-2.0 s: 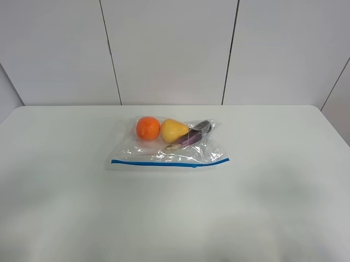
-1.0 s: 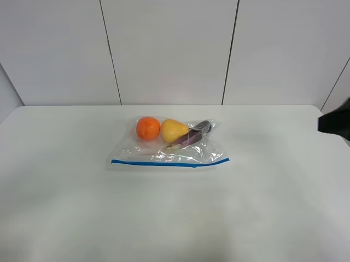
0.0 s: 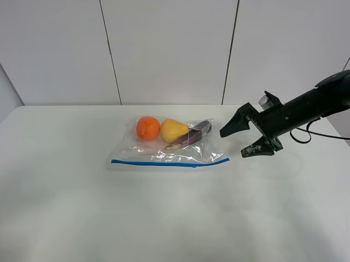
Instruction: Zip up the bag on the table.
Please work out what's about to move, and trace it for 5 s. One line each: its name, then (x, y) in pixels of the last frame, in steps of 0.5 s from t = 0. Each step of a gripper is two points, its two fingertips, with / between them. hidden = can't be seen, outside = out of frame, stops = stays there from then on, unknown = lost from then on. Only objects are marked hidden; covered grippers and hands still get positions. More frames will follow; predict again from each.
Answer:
clear zip bag with produce: (170, 143) (170, 143) (170, 143) (170, 142) (169, 141) (168, 142) (165, 129) (165, 121) stops
right gripper: (221, 135)/(242, 154) (216, 142)/(235, 161) (212, 150)/(226, 164) (214, 156)/(221, 163) (215, 159)/(220, 163) (216, 160)/(218, 163) (208, 141)/(210, 145) (206, 122)/(208, 126) stops

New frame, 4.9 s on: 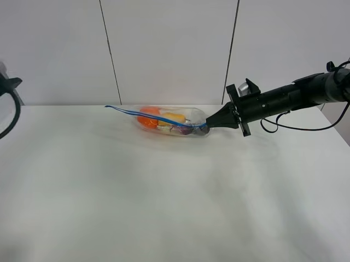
left gripper: (0, 28)/(22, 80) (92, 52)/(115, 100) (158, 83)/(171, 128) (174, 100)/(190, 137) (179, 108)/(193, 140) (181, 114)/(192, 141) (183, 120)/(191, 141) (184, 123)/(190, 138) (186, 126)/(189, 134) (178, 124)/(180, 128) (159, 115)/(160, 119)

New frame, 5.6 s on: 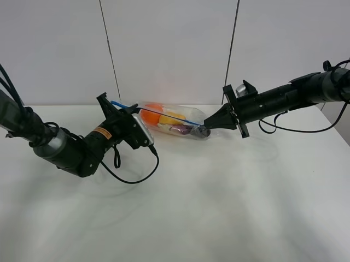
left gripper: (137, 105)/(139, 108) (109, 99)/(113, 104) (89, 97)/(103, 105) (64, 100)/(98, 107) (85, 109)/(104, 114) (69, 120)/(98, 119) (44, 131)/(78, 131) (34, 143)/(71, 142) (0, 187)/(36, 186) (0, 243)/(1, 242) outside

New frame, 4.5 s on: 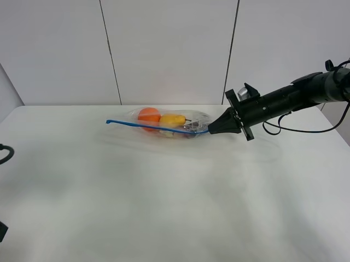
clear zip bag with produce: (166, 123) (166, 123) (166, 124) (166, 135) (166, 142) stops
right gripper: (208, 127)/(209, 131) (208, 127)/(209, 131) (207, 127)/(210, 132) (209, 126)/(227, 144) (239, 137)/(269, 143) (264, 125)/(300, 126) (283, 145)/(323, 146) (315, 211)/(349, 215) (331, 218)/(349, 235) outside outside

